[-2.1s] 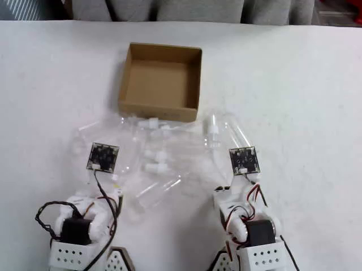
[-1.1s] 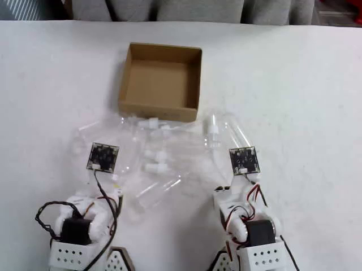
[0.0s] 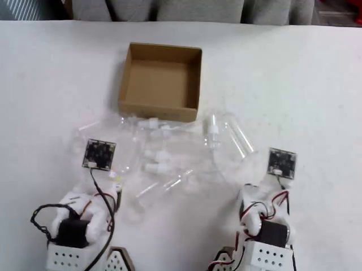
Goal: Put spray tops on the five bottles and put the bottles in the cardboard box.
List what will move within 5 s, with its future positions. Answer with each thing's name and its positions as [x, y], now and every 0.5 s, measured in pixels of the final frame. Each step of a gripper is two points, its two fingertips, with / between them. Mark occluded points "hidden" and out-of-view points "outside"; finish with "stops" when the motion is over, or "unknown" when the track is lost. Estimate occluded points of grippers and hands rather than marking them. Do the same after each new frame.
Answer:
clear plastic bottle: [162, 189] [162, 189] [162, 189] [162, 189] [162, 189] [164, 186] [162, 185] [131, 179] [83, 168] [43, 167] [39, 169]
left gripper: [106, 168]/[114, 171] [115, 160]/[124, 165] [145, 171]/[160, 186] [159, 169]/[181, 191] [161, 171]/[183, 192] [168, 168]/[189, 188] [167, 174]/[186, 192] [131, 168]/[150, 180] [73, 153]/[93, 156] [33, 157]/[56, 154] [28, 167]/[52, 160]

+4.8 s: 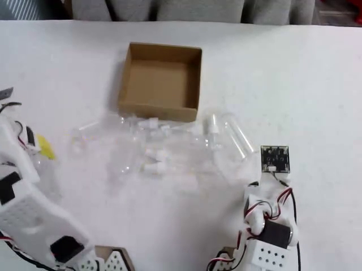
clear plastic bottle: [40, 167] [37, 174] [44, 184] [47, 188] [46, 188] [45, 187] stops
left gripper: [31, 165]/[55, 159] [24, 171]/[47, 161] [29, 181]/[52, 171] [35, 183]/[58, 170] [32, 181]/[53, 166] [32, 182]/[55, 167] [31, 182]/[56, 161] [31, 181]/[57, 158] [31, 181]/[54, 162] [31, 180]/[55, 158] [30, 180]/[56, 154]

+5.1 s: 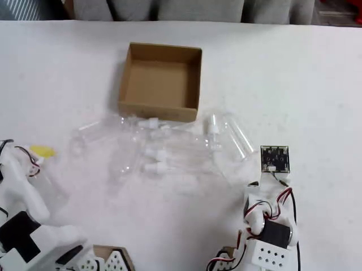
clear plastic bottle: [44, 185] [44, 185] [43, 184] [43, 183] [48, 176] [52, 170] [51, 168] stops
left gripper: [30, 180]/[55, 154] [30, 179]/[53, 151] [30, 178]/[54, 156] [31, 178]/[54, 161] [35, 171]/[58, 156] [40, 163]/[61, 151] [38, 162]/[58, 150] stops
right gripper: [253, 181]/[261, 181] [253, 181]/[261, 181] [253, 181]/[261, 181] [253, 181]/[261, 181] [253, 180]/[261, 181] [253, 180]/[261, 180] [228, 181]/[235, 178] [179, 210]/[181, 201] [160, 193]/[160, 176] [158, 183]/[158, 166] [158, 177]/[158, 163]

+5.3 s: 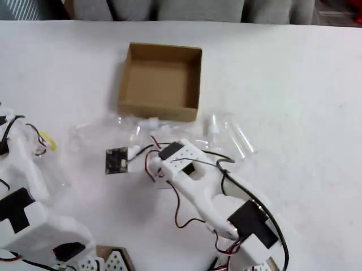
clear plastic bottle: [50, 168] [29, 151] [105, 135] [143, 139] [147, 149] [146, 151] [146, 151] [146, 151] [146, 151] [141, 147] [117, 125]
white spray top: hidden hidden [319, 96] [309, 86] [224, 65] [164, 64] [155, 84] [155, 118] [154, 127] [147, 124] [115, 105]
left gripper: [36, 162]/[56, 149] [10, 139]/[33, 124] [91, 118]/[126, 121] [138, 116]/[173, 130] [147, 124]/[178, 140] [147, 127]/[178, 143] [148, 127]/[179, 143] [148, 127]/[179, 143] [147, 127]/[179, 143] [139, 122]/[173, 137] [102, 101]/[144, 105]
right gripper: [158, 174]/[158, 161] [195, 130]/[208, 123] [270, 96]/[303, 98] [286, 73]/[321, 71] [202, 56]/[234, 48] [146, 59]/[176, 49] [138, 81]/[165, 70] [140, 119]/[165, 105] [147, 129]/[175, 109] [185, 129]/[196, 123] [226, 157]/[235, 154]

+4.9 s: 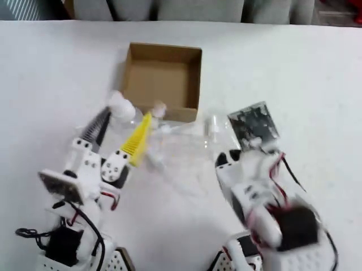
clear plastic bottle: [122, 132] [116, 83] [124, 46] [129, 39] [131, 42] [134, 45] [135, 47] [138, 52] stops
white spray top: [121, 108] [114, 57] [119, 17] [123, 12] [126, 16] [129, 21] [131, 23] [135, 29] [132, 29] [135, 30] [135, 30]
left gripper: [109, 106]/[150, 112] [102, 62]/[139, 65] [113, 26]/[144, 26] [118, 20]/[146, 17] [121, 24]/[147, 22] [124, 29]/[147, 27] [125, 31]/[150, 29] [126, 38]/[157, 35] [123, 40]/[155, 36] [117, 49]/[152, 45] [102, 70]/[145, 71]
right gripper: [221, 154]/[232, 151] [231, 164]/[239, 162] stops

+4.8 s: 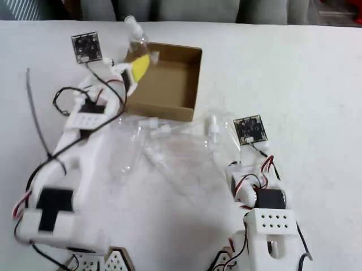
clear plastic bottle: [128, 148] [128, 148] [128, 148] [128, 148] hidden hidden [112, 142] [112, 142] [112, 143] [114, 162] [113, 171]
left gripper: [111, 60]/[149, 55] [88, 85]/[137, 94] [86, 128]/[114, 133] [112, 140]/[138, 147] [122, 152]/[146, 159] [105, 154]/[129, 157] [84, 151]/[106, 147] [88, 149]/[120, 137] [91, 153]/[120, 135] [93, 169]/[117, 154] [93, 170]/[116, 155]

